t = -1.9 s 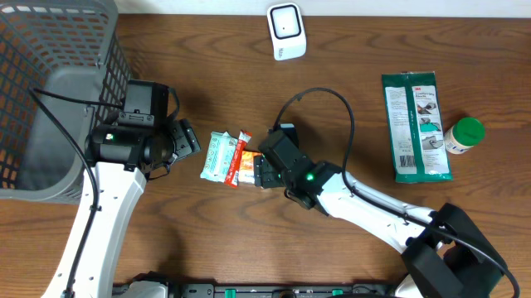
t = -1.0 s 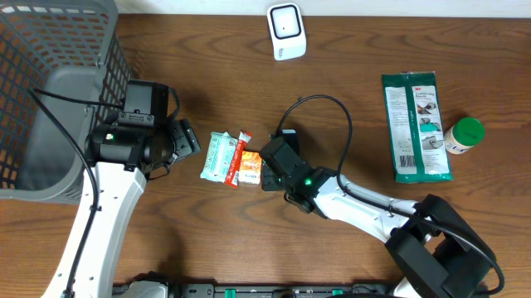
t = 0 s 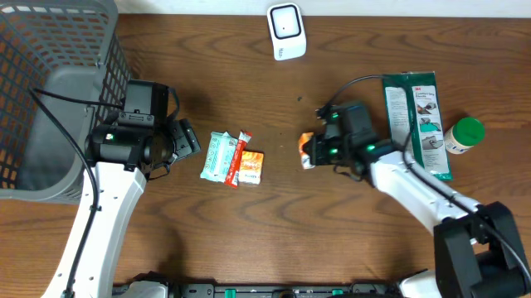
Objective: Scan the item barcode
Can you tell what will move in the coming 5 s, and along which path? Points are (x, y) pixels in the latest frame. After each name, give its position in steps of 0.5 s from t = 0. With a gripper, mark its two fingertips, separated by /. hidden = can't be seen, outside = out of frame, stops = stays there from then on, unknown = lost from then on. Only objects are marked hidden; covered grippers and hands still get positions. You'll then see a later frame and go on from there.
small orange tissue pack: (310, 151) (318, 152) (327, 156) (332, 156) (332, 155) (326, 157) (326, 157) (326, 157) (326, 155) (330, 145) (337, 104)
robot's right gripper: (307, 148)/(309, 148) (313, 150)/(314, 150) (308, 152)/(323, 151) (312, 153)/(331, 151) (317, 151)/(337, 149) (325, 151)/(343, 150) (325, 151)/(339, 149) (327, 152)/(336, 151) (328, 156)/(335, 156) (335, 146)/(335, 146) (348, 93)/(348, 93)

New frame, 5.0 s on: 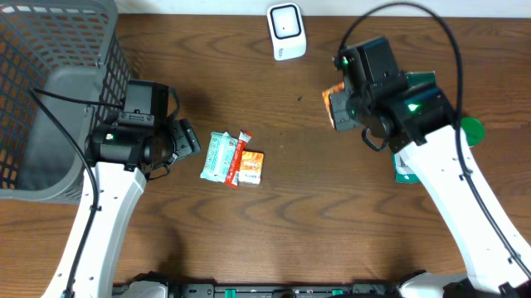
small orange tissue pack: (337, 104) hidden hidden (290, 16) (290, 17) (291, 18) (292, 19) hidden (379, 69) (429, 121) (435, 137)
robot's right gripper: (346, 99)/(346, 99) (352, 28)/(352, 28) (299, 1)/(299, 1) (291, 18)/(291, 18) (296, 21)/(296, 21) (295, 21)/(295, 21) (294, 21)/(294, 21) (299, 24)/(299, 24) (388, 63)/(388, 63) (433, 118)/(436, 118) (411, 122)/(453, 126)

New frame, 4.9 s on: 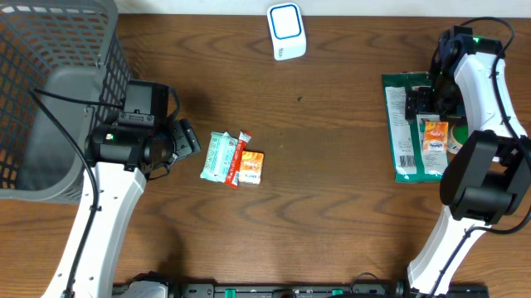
small orange tissue pack: (251, 167) (251, 167) (251, 167) (251, 167) (250, 167) (259, 166) (303, 155) (339, 146) (335, 142) (334, 153) (335, 155)
robot's right gripper: (411, 122)/(453, 126) (382, 102)/(417, 113) (336, 100)/(363, 109) (264, 130)/(294, 123) (250, 163)/(275, 156) (259, 168)/(259, 168) (293, 149)/(293, 149) (346, 141)/(346, 141) (339, 144)/(339, 144) (340, 154)/(340, 153) (335, 160)/(340, 154)

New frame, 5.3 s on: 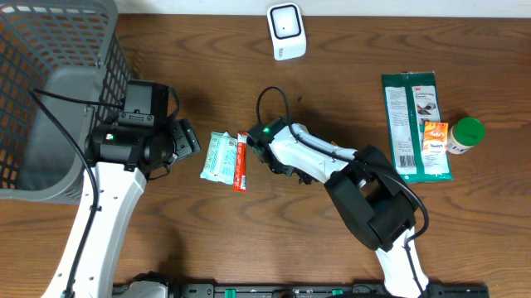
robot's right gripper: (331, 166)/(341, 153) (325, 168)/(338, 151) (291, 153)/(316, 135) (240, 139)/(254, 135) (235, 154)/(246, 151) (251, 145)/(265, 142) (245, 146)/(278, 136) (282, 141)/(304, 130) (342, 148)/(366, 138) (335, 161)/(357, 153) (332, 160)/(349, 154)

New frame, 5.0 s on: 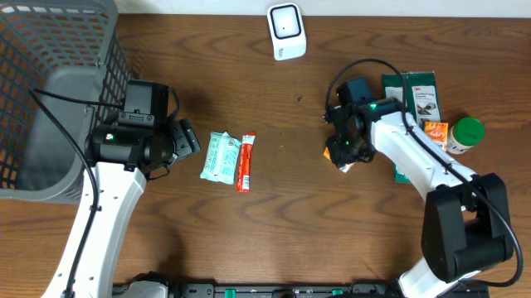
small orange tissue pack: (339, 157) (338, 159) (337, 161) (331, 163) (323, 165) (316, 166) (316, 166) (317, 162) (325, 145) (335, 105) (341, 60)
robot's right gripper: (332, 160)/(349, 154) (331, 156)/(343, 153) (329, 154)/(339, 153) (330, 154)/(338, 152) (321, 155)/(334, 153) (310, 155)/(324, 153) (317, 156)/(328, 154) (314, 164)/(324, 163) (322, 160)/(322, 160) (341, 103)/(341, 103) (353, 39)/(353, 39)

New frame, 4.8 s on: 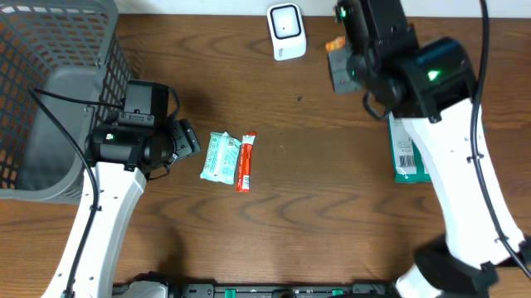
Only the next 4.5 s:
small orange tissue pack: (341, 60) hidden hidden (289, 15) (287, 9) hidden hidden (338, 61) (368, 112) (410, 140)
robot's right gripper: (352, 58)/(352, 58) (331, 13)/(331, 13) (299, 17)/(299, 17) (299, 31)/(299, 31) (293, 19)/(293, 19) (298, 12)/(298, 12) (311, 38)/(311, 38) (345, 63)/(345, 63) (374, 107)/(374, 107) (418, 138)/(418, 138)

